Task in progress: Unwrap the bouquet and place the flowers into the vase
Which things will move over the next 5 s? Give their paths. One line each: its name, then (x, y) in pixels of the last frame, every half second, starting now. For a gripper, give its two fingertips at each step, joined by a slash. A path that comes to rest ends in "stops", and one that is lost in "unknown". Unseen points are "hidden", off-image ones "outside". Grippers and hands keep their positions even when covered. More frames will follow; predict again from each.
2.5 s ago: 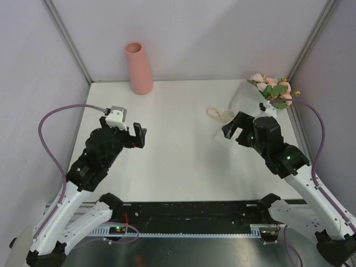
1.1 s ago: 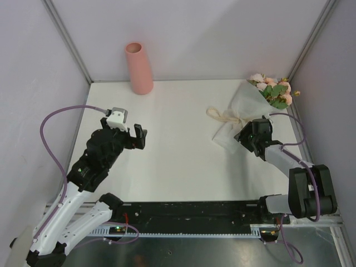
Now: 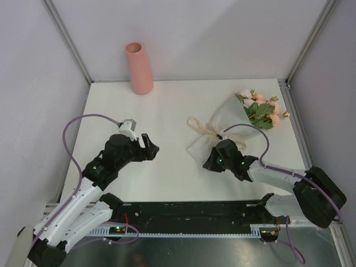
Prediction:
pink flower bouquet in white paper: (236, 122) (236, 122) (236, 122) (236, 122) (226, 130) (222, 134) (220, 137) (220, 137) (219, 136) (218, 135) (217, 134)
cream ribbon: (214, 133) (214, 133) (214, 133) (215, 135) (203, 144) (199, 150) (197, 153) (197, 153) (199, 151) (202, 147) (206, 141)
robot's left gripper: (142, 148)/(158, 147) (157, 149)/(171, 149) (187, 140)/(197, 142) (194, 148)/(198, 149) (186, 157)/(186, 157) (180, 165)/(180, 165) (181, 167)/(181, 167) (181, 167)/(181, 167) (180, 166)/(180, 166) (177, 164)/(177, 164) (174, 163)/(174, 163)
robot's right gripper: (204, 166)/(204, 166) (205, 164)/(209, 164) (219, 156)/(225, 157) (221, 157)/(226, 157) (220, 158)/(225, 158) (205, 161)/(210, 159) (194, 160)/(200, 157) (197, 162)/(198, 162) (205, 149)/(205, 149) (224, 131)/(224, 131) (240, 118)/(240, 118)

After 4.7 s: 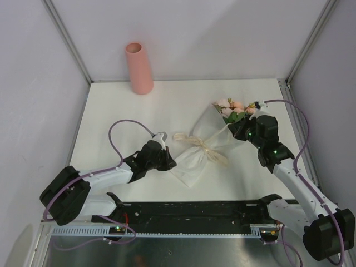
cream ribbon: (203, 145) (207, 139) (216, 131) (221, 128) (224, 126) (229, 122) (226, 127) (214, 138) (216, 142) stops
robot's left gripper: (176, 163)/(176, 163) (174, 163)/(174, 163) (173, 163)/(173, 163) (172, 164)/(172, 164) (172, 164)/(172, 164) (174, 162)/(174, 162) (174, 161)/(174, 161) (175, 160)/(175, 160) (173, 160)/(182, 159) (174, 161)/(182, 160) (177, 161)/(177, 161)
robot's right gripper: (229, 126)/(229, 126) (249, 112)/(249, 112) (277, 98)/(277, 98) (290, 94)/(290, 94) (298, 91)/(298, 91) (306, 80)/(306, 80) (298, 69)/(298, 69) (247, 140)/(247, 140) (229, 140)/(236, 145) (206, 138)/(213, 143) (210, 137)/(210, 137)

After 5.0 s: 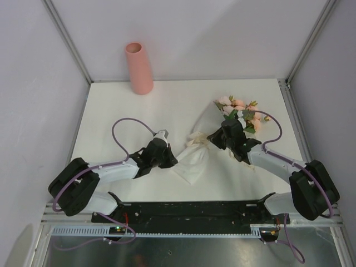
cream ribbon: (216, 142) (217, 141) (217, 144) (217, 145) (217, 145) (218, 140) (218, 135) (217, 128) (216, 128) (214, 133) (211, 135)
robot's right gripper: (209, 137)/(209, 137) (213, 132)/(213, 133) (204, 133)/(211, 133) (198, 133)/(204, 130) (198, 136)/(199, 136) (203, 119)/(203, 119) (207, 92)/(207, 92) (217, 53)/(217, 53) (211, 30)/(211, 30) (198, 80)/(207, 82) (199, 137)/(205, 136)

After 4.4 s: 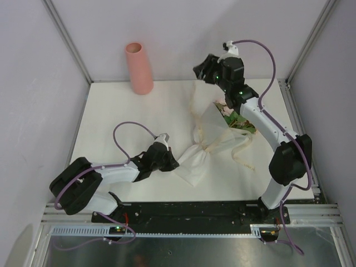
cream ribbon: (214, 132) (211, 134) (209, 136) stops
robot's right gripper: (195, 68)/(204, 70) (200, 133)/(207, 132) (196, 145)/(203, 144) (197, 148)/(204, 146) (198, 146)/(205, 144) (193, 149)/(199, 148) (191, 147)/(195, 148) (193, 139)/(195, 141) (202, 142)/(202, 142) (205, 144)/(211, 142) (201, 145)/(208, 141)

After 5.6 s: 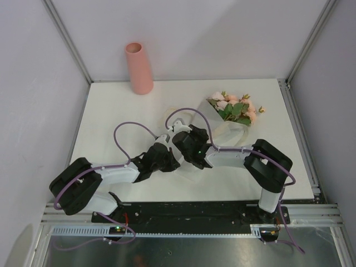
pink flower bouquet in white paper: (218, 129) (216, 127) (215, 126) (214, 127) (214, 127) (213, 128) (213, 128) stops
cream ribbon: (207, 133) (207, 132) (207, 133) (206, 135) (206, 136) (206, 136) (206, 137) (206, 137) (208, 137) (210, 138) (220, 131)
robot's left gripper: (179, 164)/(179, 164) (181, 161)/(181, 161) (179, 164)/(179, 164) (179, 164)/(179, 164) (179, 165)/(179, 165) (178, 163)/(183, 162) (176, 165)/(183, 165) (177, 165)/(183, 164) (175, 159)/(184, 158) (181, 163)/(181, 163) (179, 162)/(179, 162)
robot's right gripper: (202, 132)/(205, 129) (208, 122)/(214, 118) (206, 133)/(213, 128) (220, 116)/(227, 112) (220, 102)/(227, 100) (216, 133)/(223, 133) (215, 138)/(221, 139) (216, 138)/(217, 138) (219, 136)/(219, 136) (221, 137)/(221, 137) (248, 127)/(248, 127)

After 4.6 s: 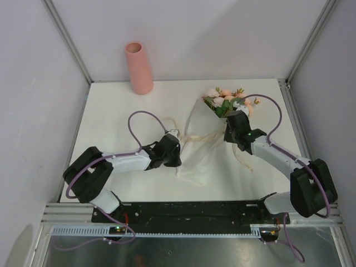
cream ribbon: (210, 138) (224, 129) (245, 122) (269, 114) (279, 98) (285, 92) (262, 130) (255, 140) (257, 140) (259, 139) (263, 135)
robot's right gripper: (228, 135)/(228, 135) (256, 122)/(256, 122) (302, 88)/(302, 88) (341, 43)/(341, 43) outside outside (286, 95)/(286, 95) (262, 139)/(266, 147) (247, 150)/(250, 158) (269, 144)/(269, 144) (276, 117)/(276, 117)

